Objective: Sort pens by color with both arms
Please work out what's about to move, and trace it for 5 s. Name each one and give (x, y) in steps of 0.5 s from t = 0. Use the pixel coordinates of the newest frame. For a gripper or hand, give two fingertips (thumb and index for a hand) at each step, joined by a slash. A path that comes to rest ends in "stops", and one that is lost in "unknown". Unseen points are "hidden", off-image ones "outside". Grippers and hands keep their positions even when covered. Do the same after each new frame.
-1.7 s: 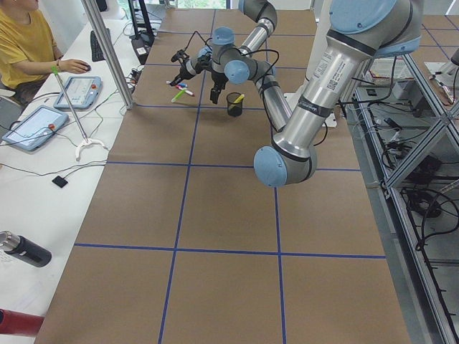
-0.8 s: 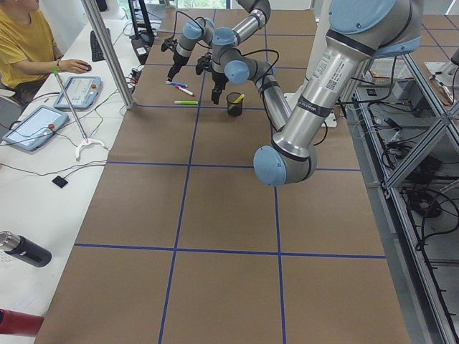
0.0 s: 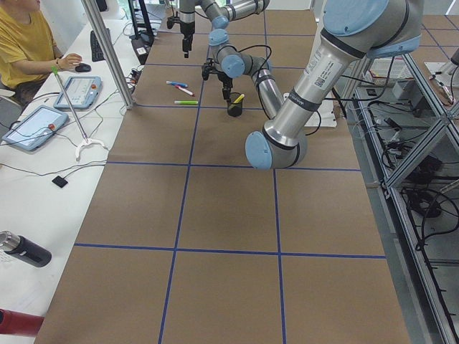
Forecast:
yellow highlighter pen: (237, 102) (237, 102) (237, 102) (237, 102) (237, 102) (236, 101) (236, 100) (235, 99) (225, 97) (213, 96) (200, 94)
human hand (person's right) on the left: (76, 58)/(82, 59) (83, 47)/(89, 47) (90, 36)/(96, 35) (84, 53)/(91, 52) (81, 63)/(89, 63) (75, 62)/(81, 62) (51, 52)/(51, 49) (27, 42)/(21, 37) (29, 46)/(25, 43) (40, 55)/(39, 55) (51, 64)/(54, 66)
robot's left gripper: (229, 102)/(231, 89) (234, 99)/(235, 88) (239, 100)/(239, 94) (241, 101)/(242, 95) (243, 99)/(243, 95) (243, 100)/(243, 96) (243, 99)/(243, 96) (243, 96)/(243, 94) (238, 87)/(238, 84) (230, 80)/(230, 78) (214, 87)/(214, 84)

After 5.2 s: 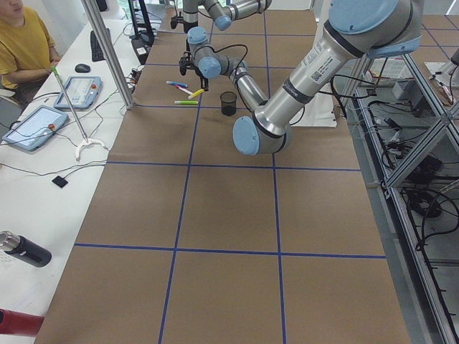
yellow highlighter pen: (196, 93) (189, 99) (181, 104) (175, 108) (175, 108) hidden hidden hidden (175, 108) stops
robot's left gripper: (206, 91)/(207, 88) (186, 100)/(186, 98) (181, 102)/(181, 100) (180, 105)/(182, 94) (181, 106)/(184, 93) (178, 119)/(184, 105) (157, 156)/(170, 140) (142, 220)/(158, 198) (169, 248)/(180, 223) (196, 249)/(202, 223) (196, 245)/(200, 219)
robot's right gripper: (190, 58)/(193, 51) (190, 58)/(193, 51) (191, 59)/(193, 52) (191, 59)/(193, 52) (192, 56)/(194, 49) (199, 40)/(198, 33) (212, 19)/(208, 12) (224, 7)/(221, 1) (228, 7)/(226, 1) stops

